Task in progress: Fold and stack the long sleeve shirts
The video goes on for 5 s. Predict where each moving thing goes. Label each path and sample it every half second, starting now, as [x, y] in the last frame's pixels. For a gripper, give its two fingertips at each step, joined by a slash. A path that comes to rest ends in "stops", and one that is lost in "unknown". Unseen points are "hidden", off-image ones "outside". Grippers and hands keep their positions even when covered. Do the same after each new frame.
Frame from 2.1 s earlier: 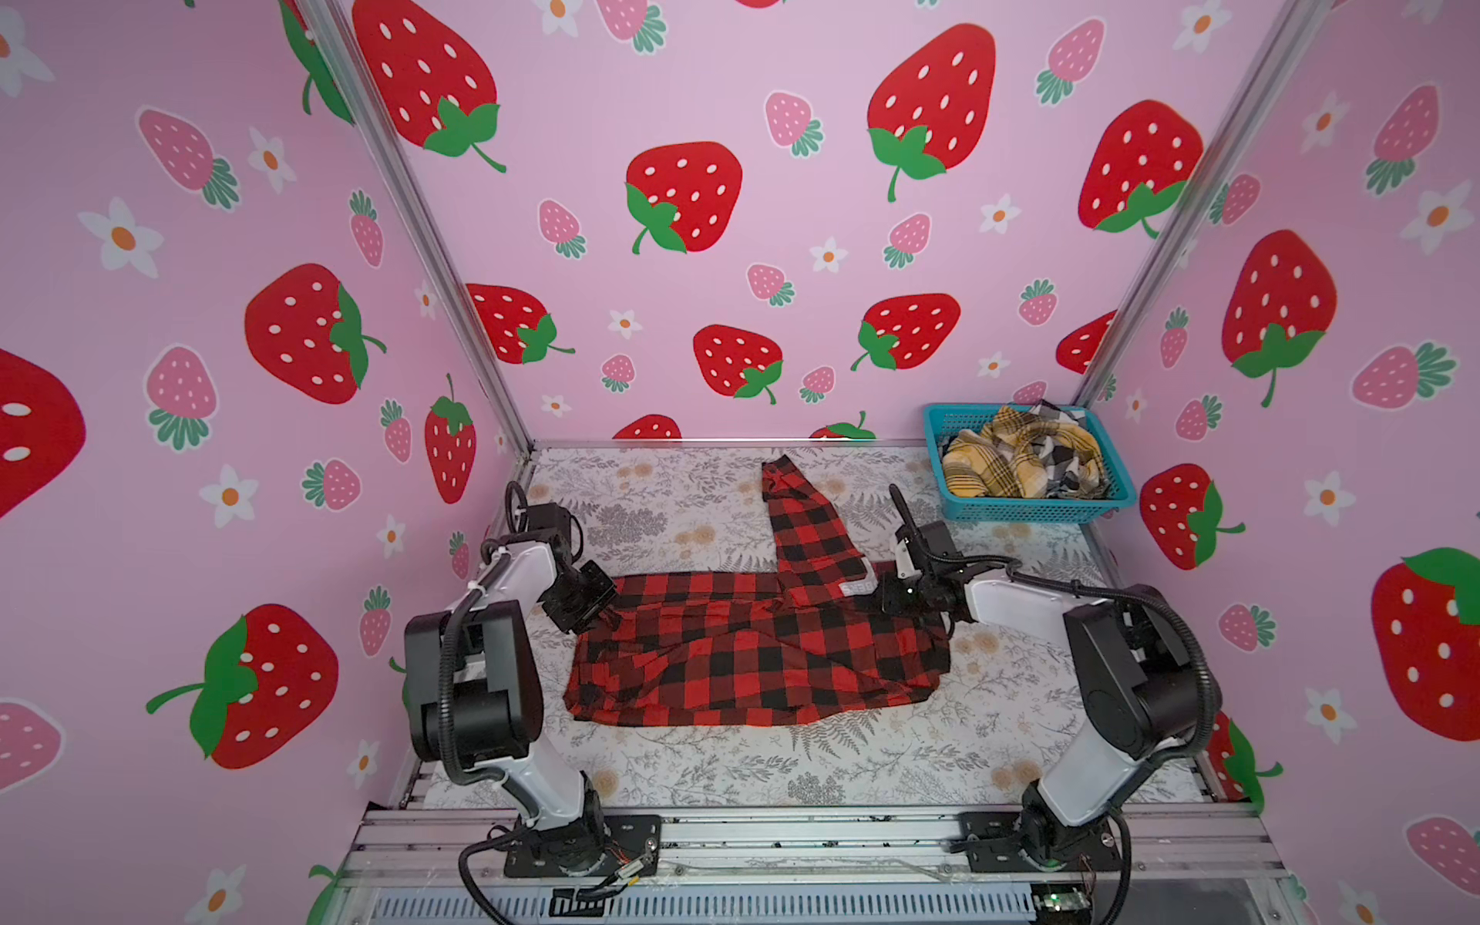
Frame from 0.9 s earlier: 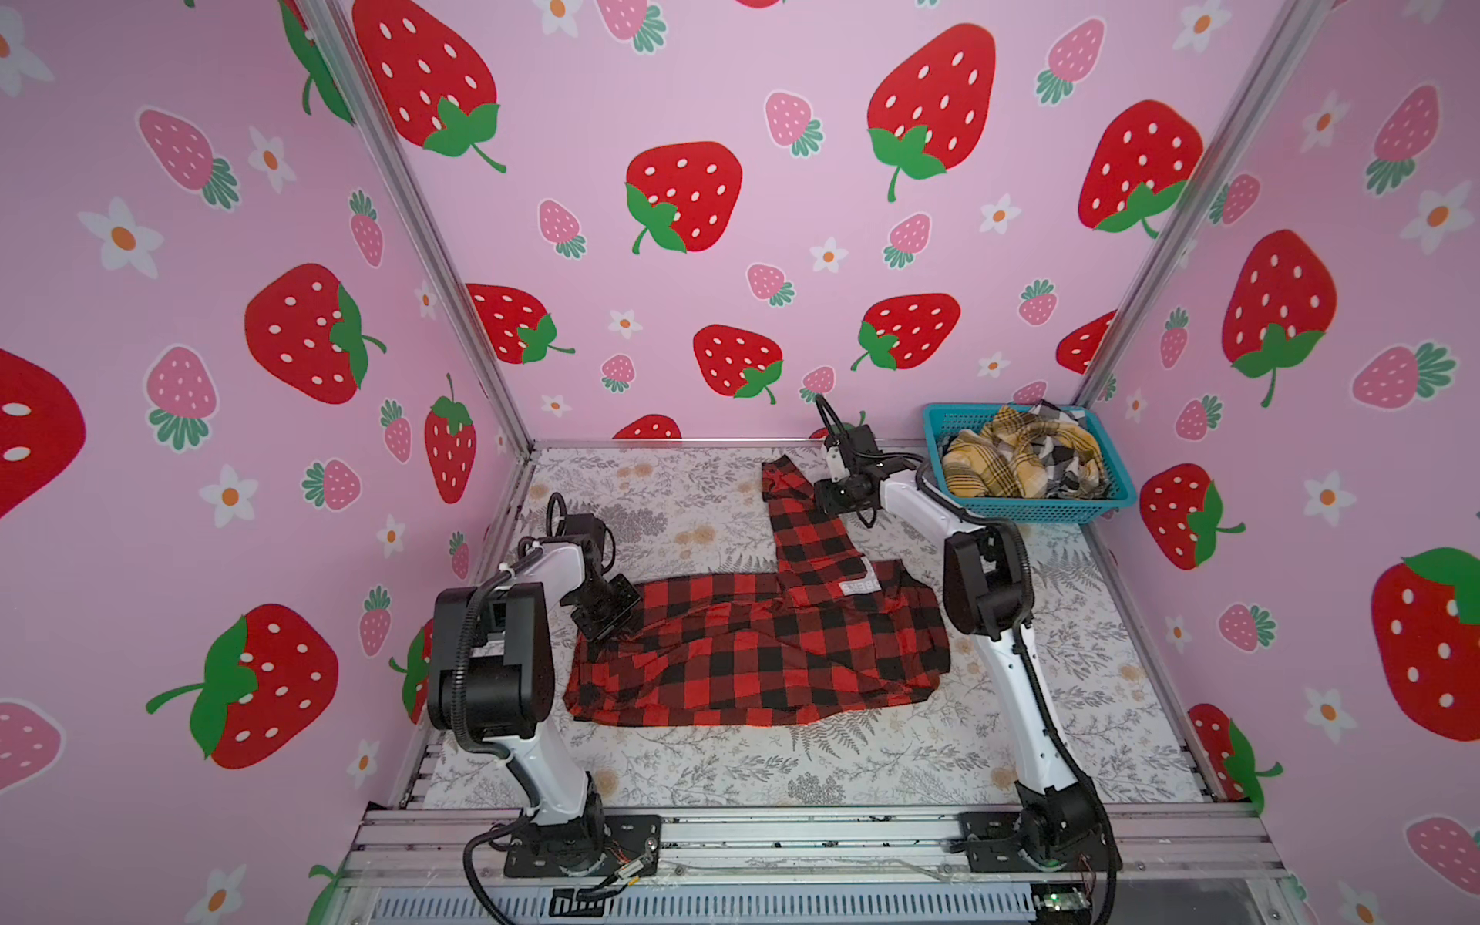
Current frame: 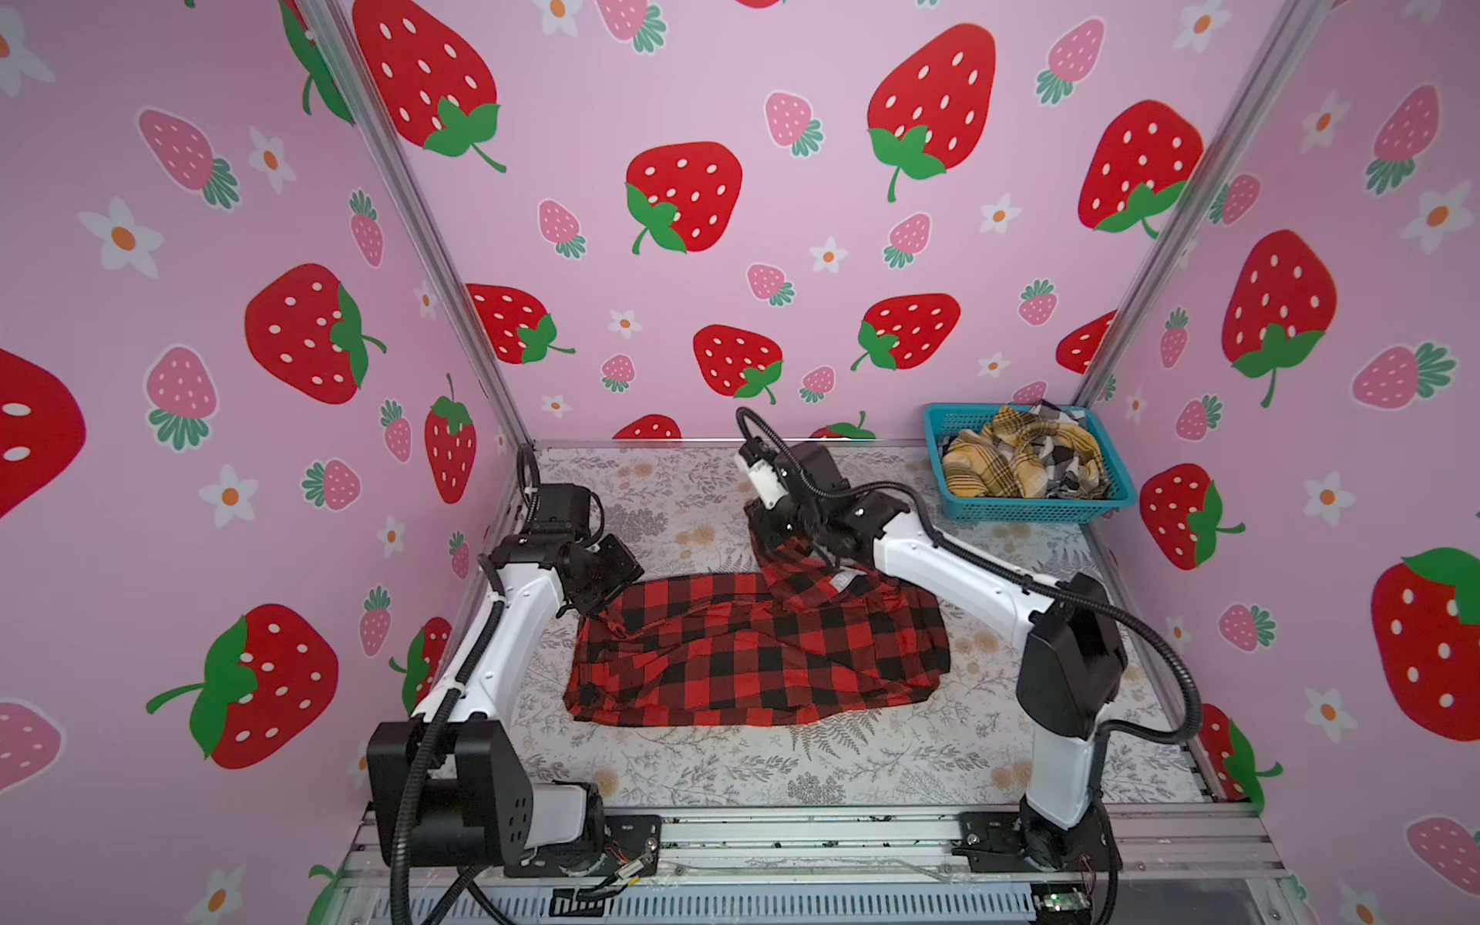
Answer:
robot's left gripper: [621, 591]/[643, 571] [672, 626]/[699, 605] [742, 600]/[773, 590] [767, 606]/[799, 610] [771, 594]/[781, 596] [723, 535]/[723, 535] [622, 597]/[622, 597] [623, 493]/[623, 493] [612, 611]/[612, 610] [601, 610]/[601, 610] [582, 636]/[602, 614]
robot's right gripper: [748, 509]/[749, 509] [764, 634]/[798, 613] [864, 579]/[887, 586] [881, 589]/[904, 602] [884, 596]/[896, 604] [890, 597]/[890, 597] [884, 604]/[885, 604] [880, 595]/[880, 595] [878, 605]/[878, 605] [875, 606]/[875, 606] [871, 594]/[901, 608]

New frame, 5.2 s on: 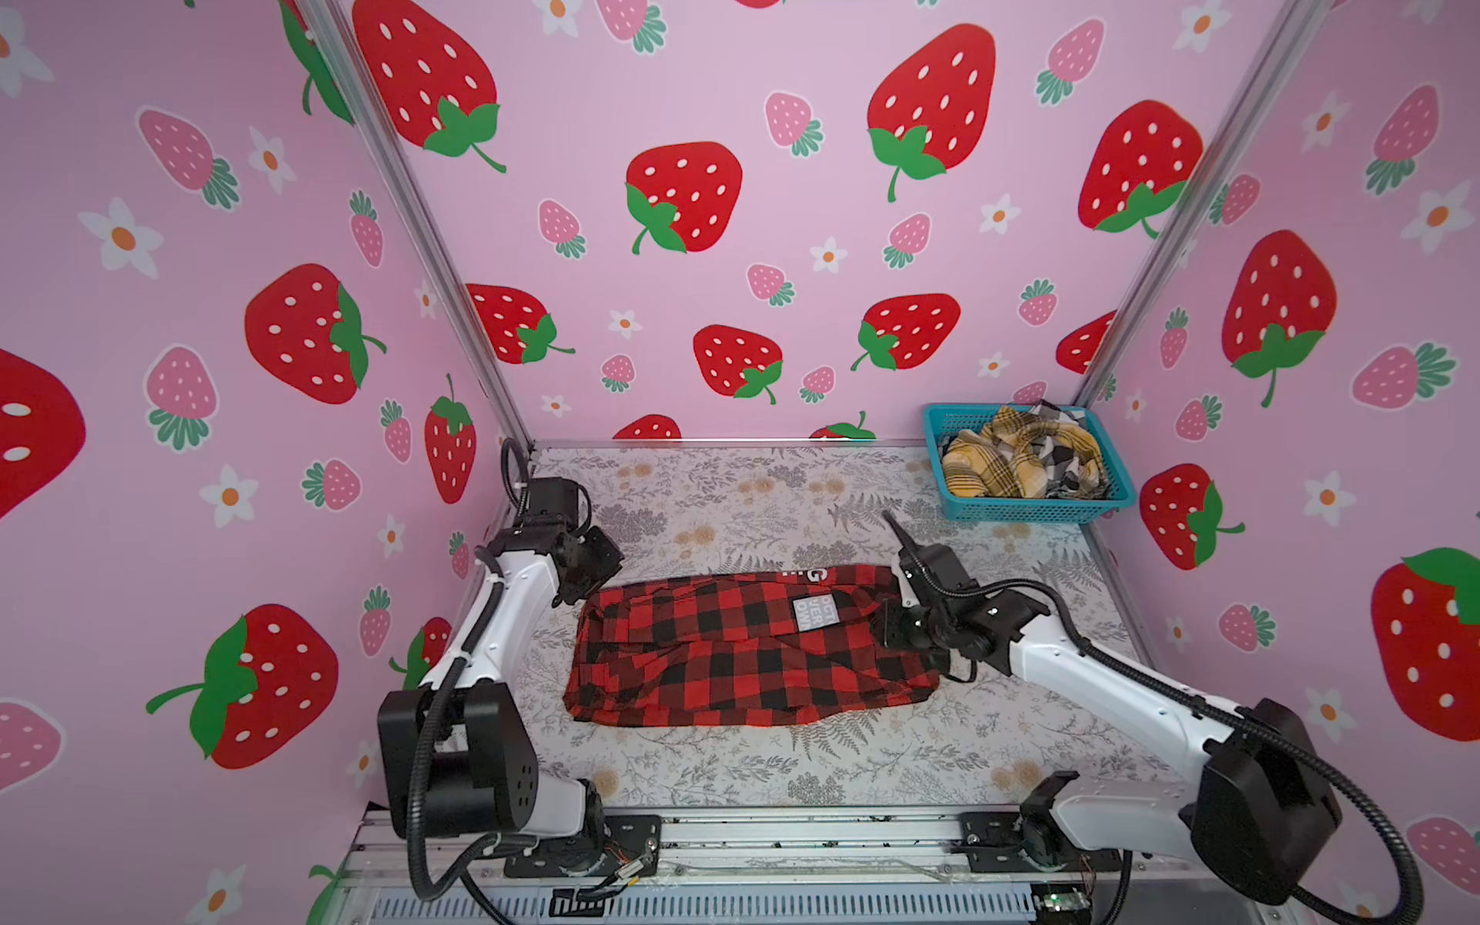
red and black plaid shirt: [756, 647] [749, 647] [745, 634] [751, 604] [746, 601] [760, 598] [784, 596] stops
robot's left gripper: [604, 576]/[615, 566] [634, 603]/[635, 603] [629, 621]/[629, 621] [698, 665]/[715, 655] [645, 657]/[666, 640] [678, 695]/[692, 684] [732, 695]/[758, 680] [689, 704]/[716, 678] [697, 704]/[716, 685] [710, 710]/[730, 692] [732, 705]/[738, 701]
robot's right gripper: [871, 628]/[884, 629] [874, 699]/[889, 700] [864, 623]/[876, 625] [848, 522]/[875, 526] [806, 595]/[814, 596] [794, 569]/[818, 569] [861, 614]/[903, 617] [846, 682]/[878, 694] [833, 695]/[854, 705] [830, 700]/[852, 713] [831, 701]/[840, 705]

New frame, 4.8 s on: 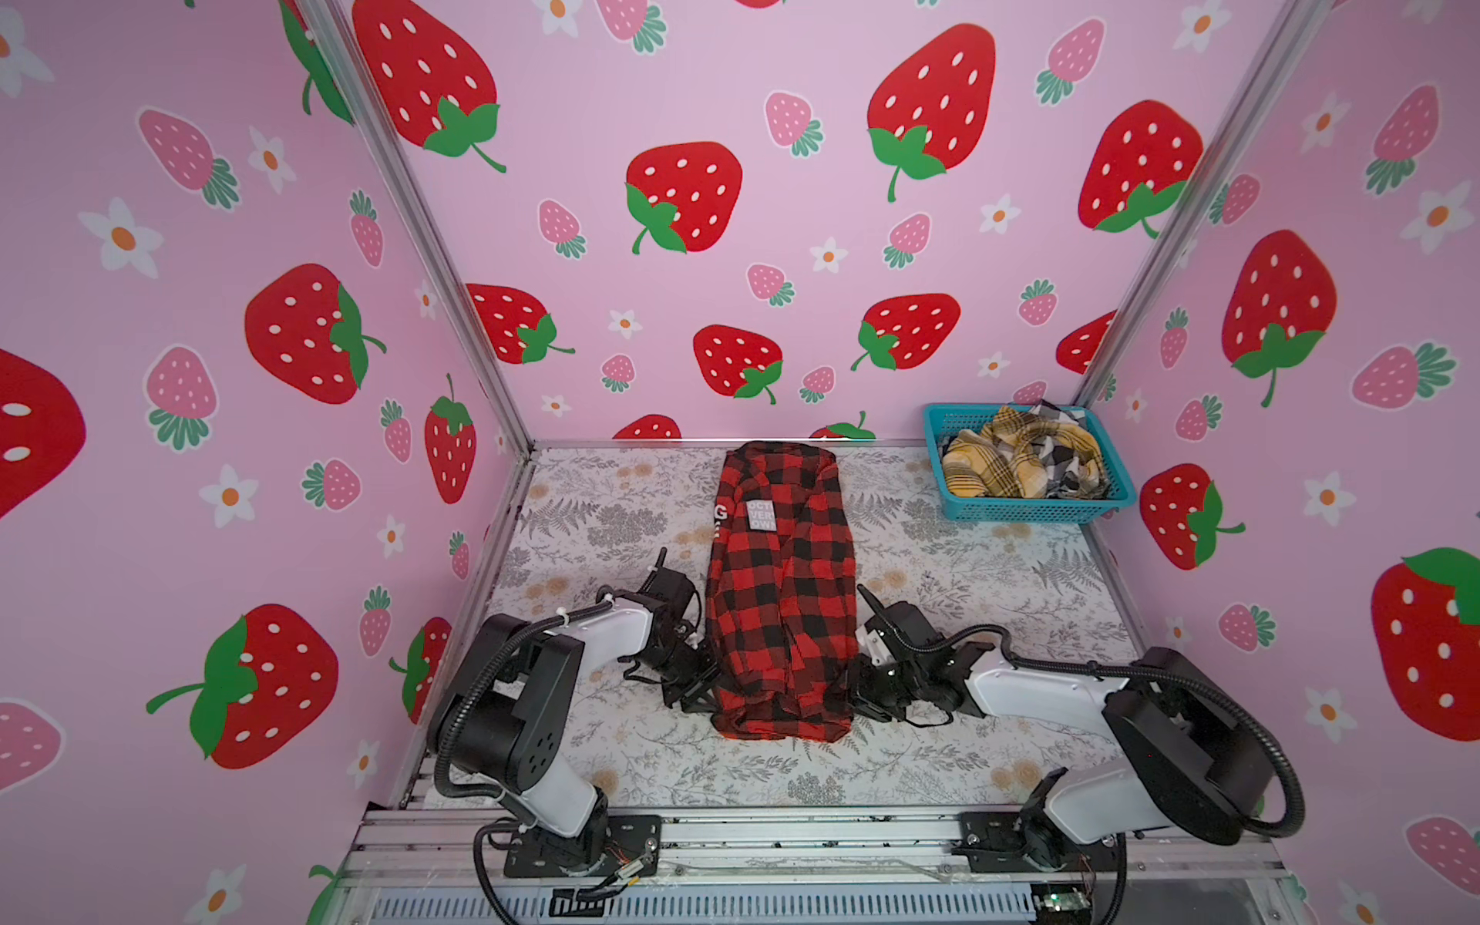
red and black plaid shirt: [782, 594] [788, 603] [795, 613] [795, 579] [791, 553] [791, 553] [789, 587] [784, 608] stops
robot's left gripper: [722, 709]/[741, 694] [742, 706]/[743, 706] [751, 747]/[752, 746] [766, 611]/[767, 610] [713, 522]/[729, 502] [760, 571]/[773, 561] [741, 625]/[754, 616] [734, 603]/[747, 595] [722, 607]/[737, 598] [737, 633]/[747, 627] [727, 708]/[733, 703]
robot's right gripper: [825, 697]/[842, 706] [844, 701]/[849, 703] [866, 737]/[872, 739] [846, 594]/[851, 597] [837, 510]/[868, 521] [828, 555]/[844, 557] [843, 639]/[851, 639] [817, 609]/[825, 610] [813, 596]/[821, 596] [784, 629]/[797, 627] [785, 695]/[794, 695]

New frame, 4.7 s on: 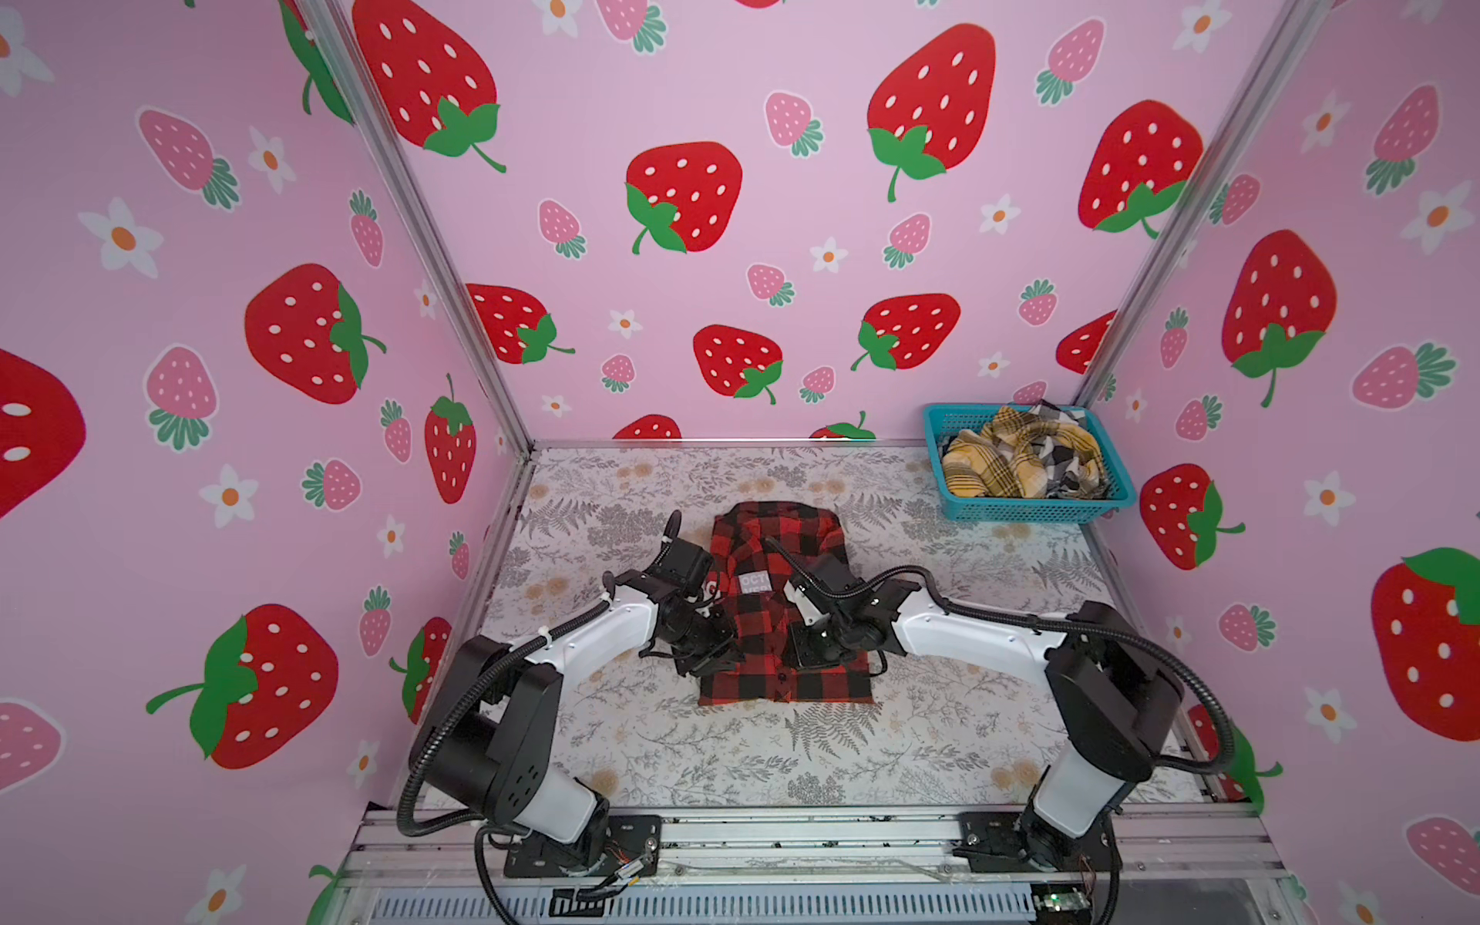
robot's left gripper: [737, 665]/[745, 659] [721, 709]/[728, 703] [735, 651]/[746, 643] [727, 649]/[736, 641] [700, 619]/[722, 606] [673, 682]/[696, 667] [682, 718]/[711, 689] [684, 719]/[714, 689] stops
robot's right gripper: [783, 662]/[793, 661] [779, 694]/[797, 693] [829, 678]/[846, 677] [837, 694]/[852, 694] [836, 638]/[874, 637] [869, 647]/[908, 651] [864, 674]/[895, 679] [861, 694]/[889, 700] [856, 693]/[881, 699] stops

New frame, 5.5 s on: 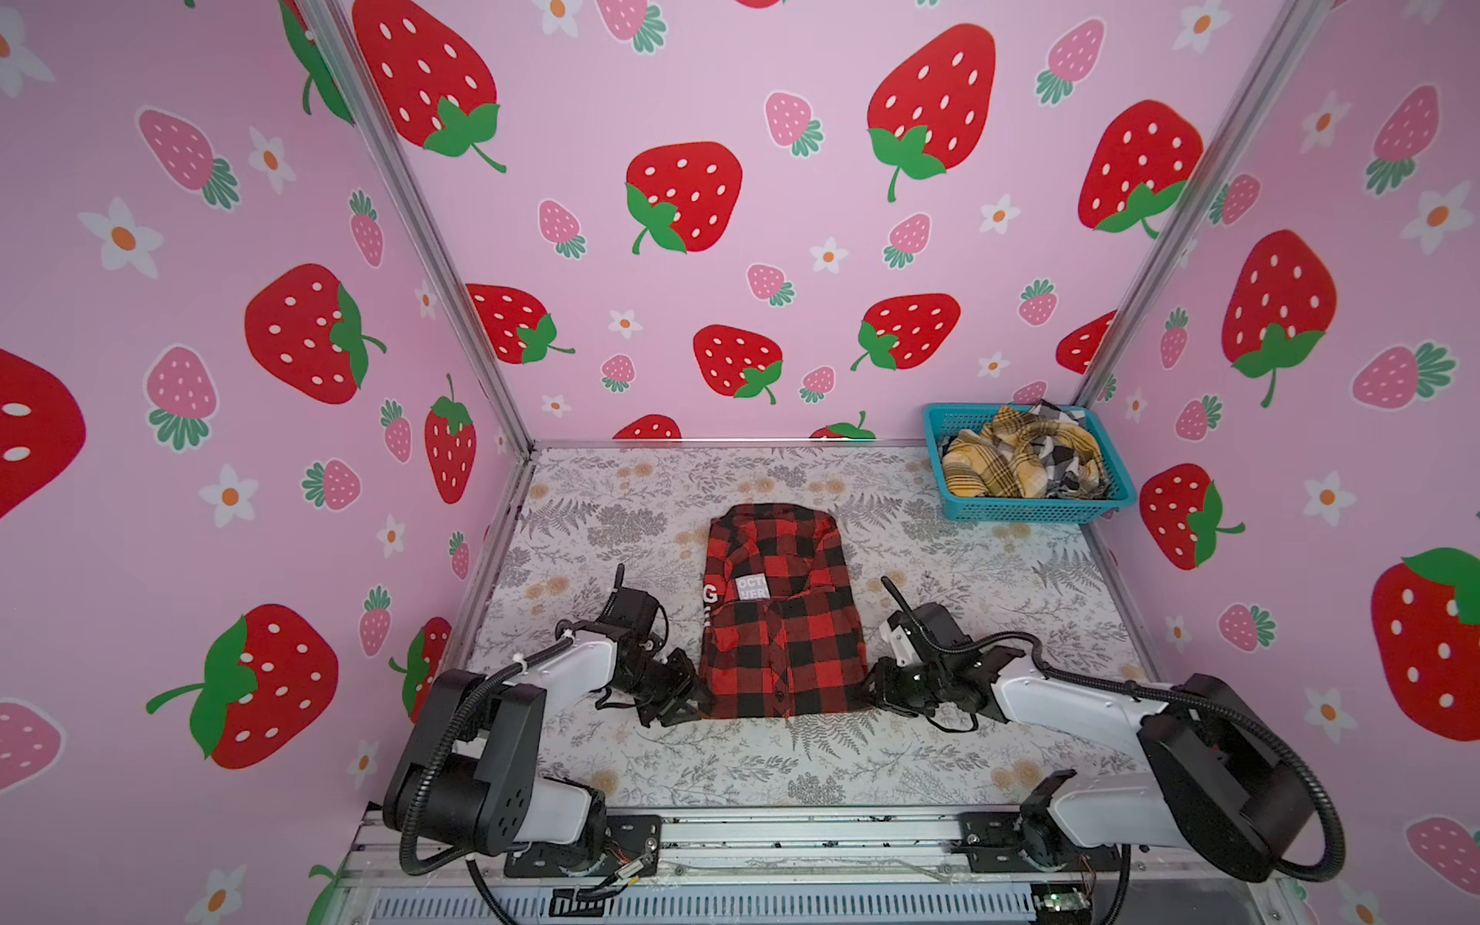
robot's left gripper: [700, 715]/[714, 700] [702, 712]/[710, 703] [702, 711]/[709, 704] [703, 709]/[709, 704] [705, 707]/[707, 705] [708, 704]/[708, 703] [707, 718]/[708, 718] [707, 719]/[707, 718] [707, 722]/[707, 721] [708, 731]/[708, 731] [714, 593]/[722, 582]
robot's right gripper: [856, 696]/[868, 700] [857, 697]/[866, 700] [856, 699]/[871, 704] [855, 699]/[862, 702] [855, 702]/[858, 703] [857, 696]/[858, 697] [864, 706]/[864, 706] [866, 708]/[866, 708] [867, 706]/[868, 706] [859, 725]/[860, 725] [861, 571]/[869, 575]

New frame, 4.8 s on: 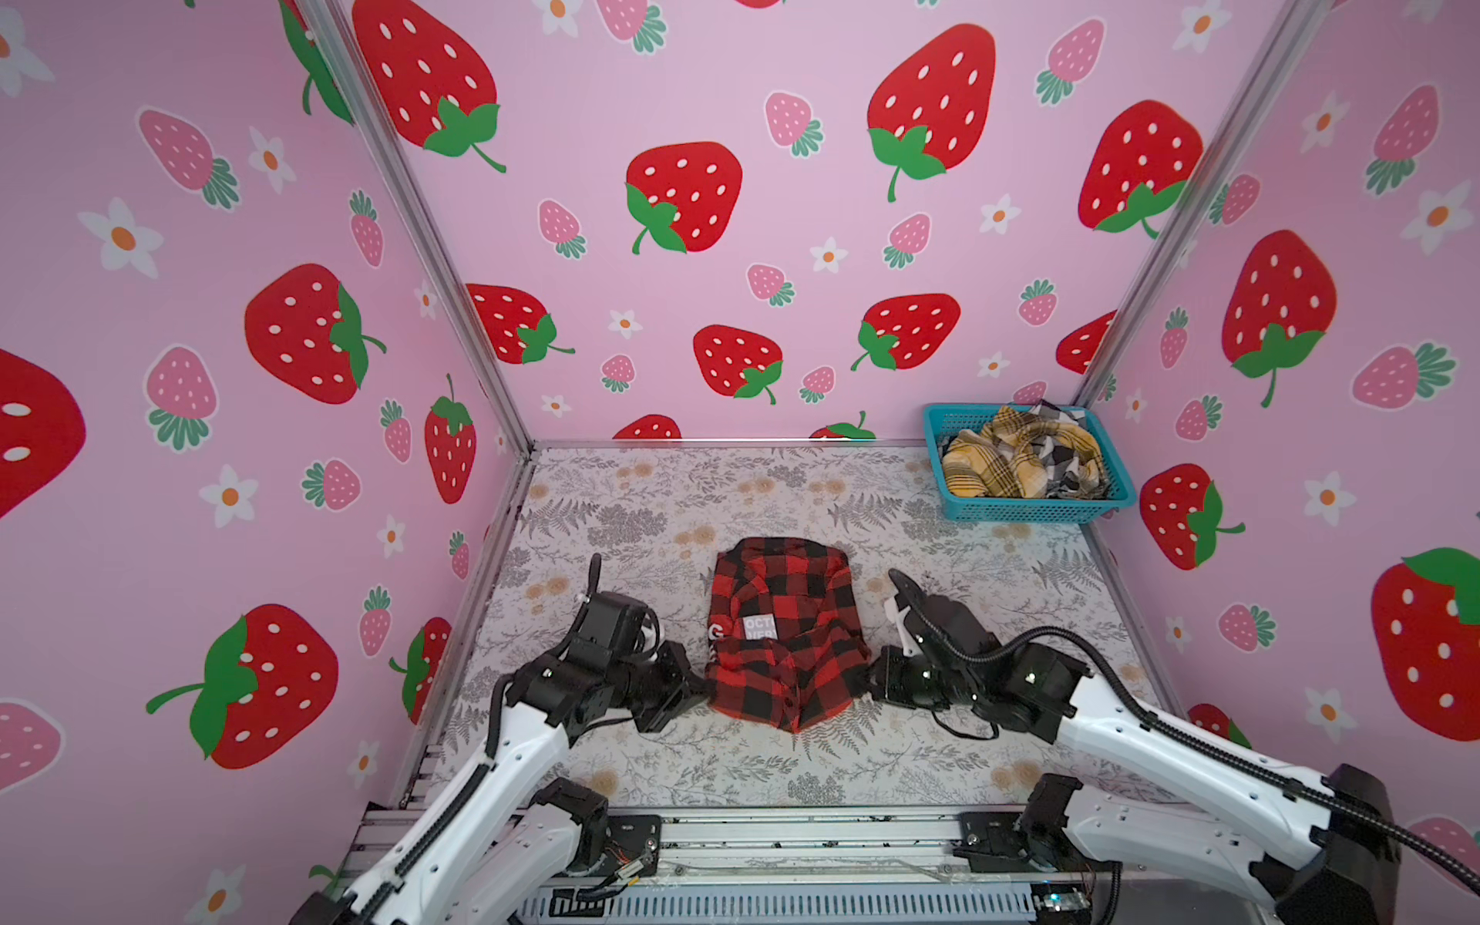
red and black plaid shirt: [786, 634] [783, 580] [777, 572] [777, 584] [775, 614] [777, 617] [790, 606] [814, 611] [833, 616] [848, 619] [845, 618]
robot's left gripper: [711, 690]/[711, 689] [712, 513]/[733, 486] [680, 569]/[709, 542] [702, 608]/[717, 590] [687, 606]/[710, 582] [690, 606]/[706, 588] [722, 556]/[722, 555] [759, 549]/[759, 549] [817, 514]/[817, 513] [792, 536]/[821, 520] [774, 553]/[795, 543]
robot's right gripper: [861, 677]/[862, 677] [844, 488]/[874, 501] [834, 525]/[865, 531] [823, 594]/[836, 594] [839, 568]/[868, 572] [806, 561]/[822, 563] [838, 553]/[839, 553] [875, 568]/[877, 568] [910, 587]/[912, 588] [928, 617]/[958, 633] [854, 638]/[868, 639]

